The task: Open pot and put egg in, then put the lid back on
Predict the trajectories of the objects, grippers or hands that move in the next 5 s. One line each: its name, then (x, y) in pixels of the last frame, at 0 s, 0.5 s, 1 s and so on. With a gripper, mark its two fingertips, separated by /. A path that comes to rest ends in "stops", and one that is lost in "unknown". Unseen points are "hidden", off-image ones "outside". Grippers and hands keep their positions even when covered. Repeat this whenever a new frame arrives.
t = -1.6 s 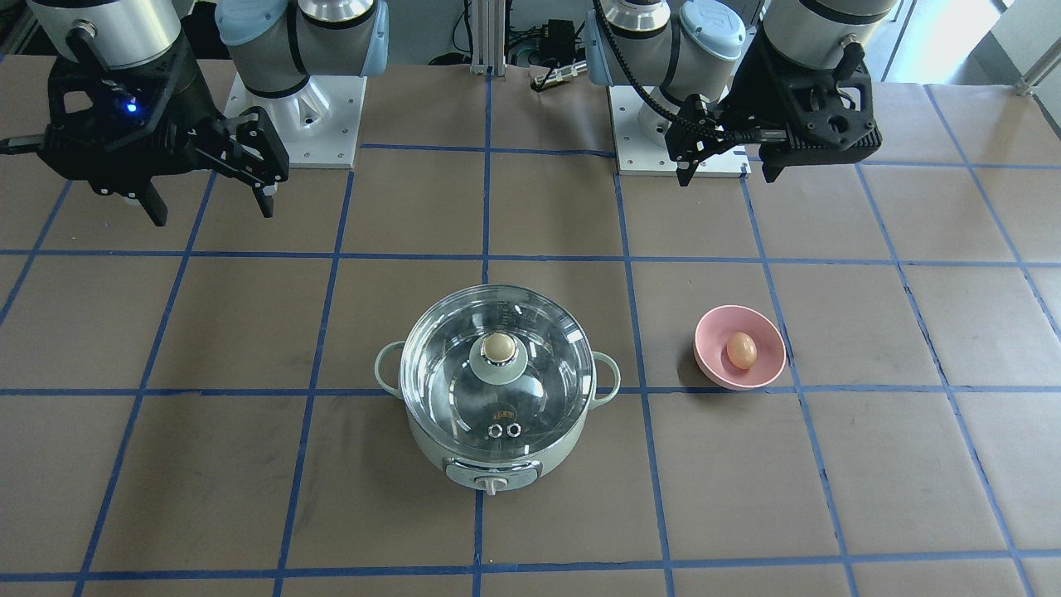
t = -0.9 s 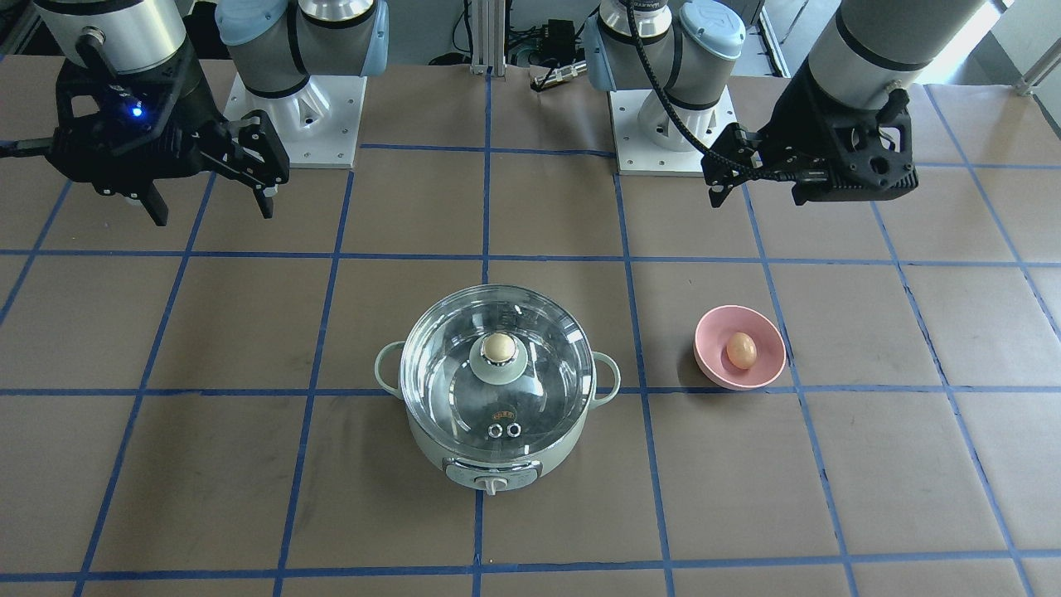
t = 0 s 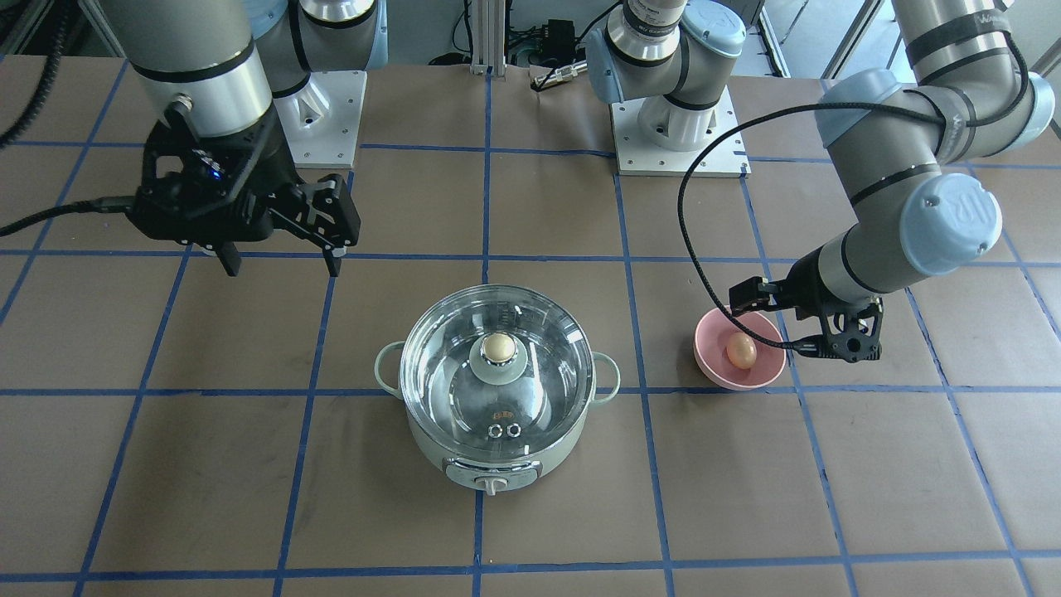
glass pot lid with knob: (497, 370) (497, 370) (497, 370) (497, 370) (497, 369) (494, 368) (494, 367) (435, 344) (318, 299) (200, 253) (157, 241)
brown egg: (741, 350) (741, 350) (741, 350) (741, 350) (741, 350) (741, 350) (737, 352) (728, 349) (716, 341) (704, 332) (597, 355)
robot's left gripper: (793, 313)/(735, 311) (776, 342)/(721, 340) (768, 349)/(713, 348) (770, 356)/(714, 355) (764, 352)/(710, 355) (760, 346)/(706, 351) (748, 347)/(709, 350) (740, 349)/(714, 350) (750, 348)/(722, 350) (737, 331)/(704, 331) (615, 343)/(579, 341)
robot's right gripper: (332, 271)/(239, 268) (448, 333)/(366, 325) (509, 355)/(435, 343) (524, 360)/(453, 346) (522, 362)/(456, 349) (509, 363)/(472, 356) (520, 361)/(481, 356) (465, 345)/(422, 341) (304, 280)/(256, 277) (204, 232)/(152, 229) (172, 223)/(118, 220)

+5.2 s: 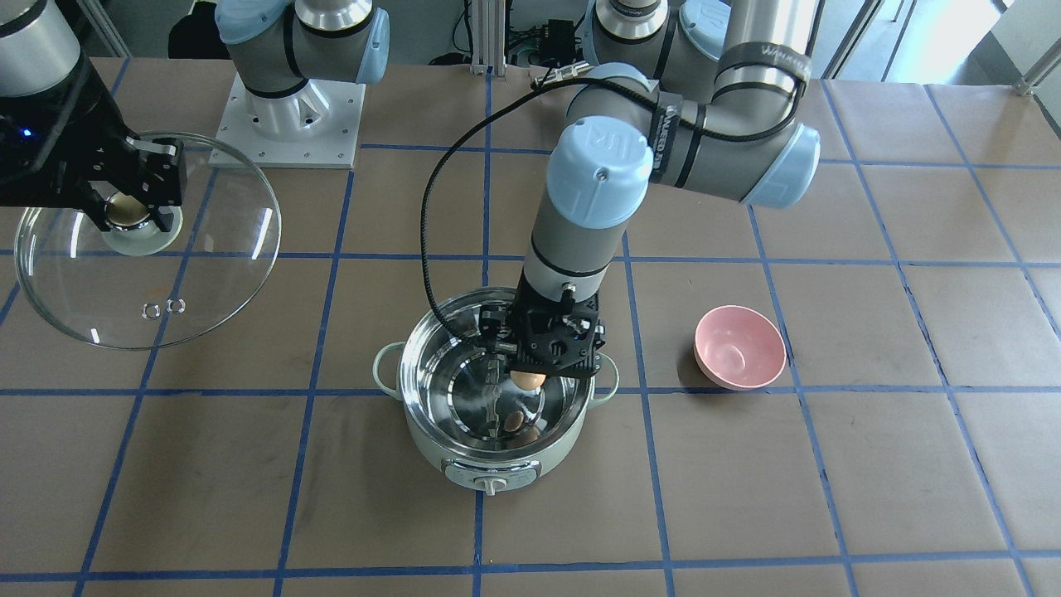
glass pot lid with knob: (148, 240) (146, 240) (145, 239) (188, 258) (246, 284) (304, 310) (370, 333) (439, 355) (491, 371) stops
brown egg: (527, 371) (511, 382) (495, 392) stops
robot's left gripper: (547, 371)/(511, 367) (503, 391)/(471, 385) (507, 391)/(466, 383) (544, 321)/(474, 310) (651, 207)/(576, 204) (729, 195)/(651, 194) (750, 192)/(671, 190) stops
robot's right gripper: (165, 222)/(111, 221) (161, 222)/(107, 220) (160, 221)/(106, 219) (162, 220)/(108, 219) (181, 227)/(128, 224) (292, 279)/(242, 274) (433, 336)/(390, 329) (499, 359)/(460, 350) (508, 365)/(470, 354) stops

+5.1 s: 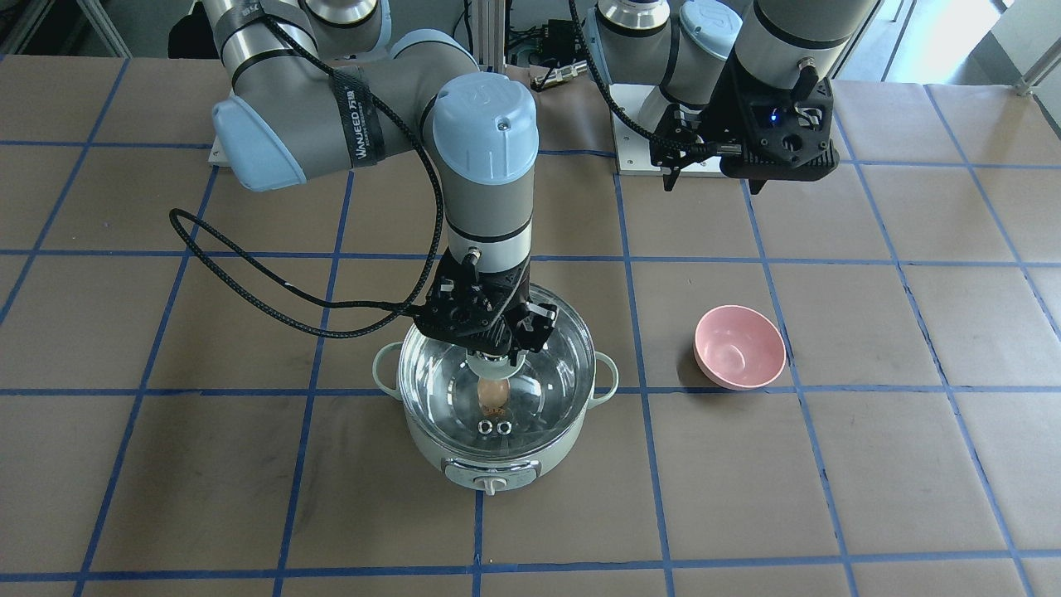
robot's right gripper: (511, 361)/(474, 351) (526, 361)/(459, 343) (471, 345)/(393, 335) (339, 238)/(249, 237) (316, 208)/(227, 210) (305, 207)/(214, 210) (301, 207)/(208, 210) (296, 212)/(205, 214) stops

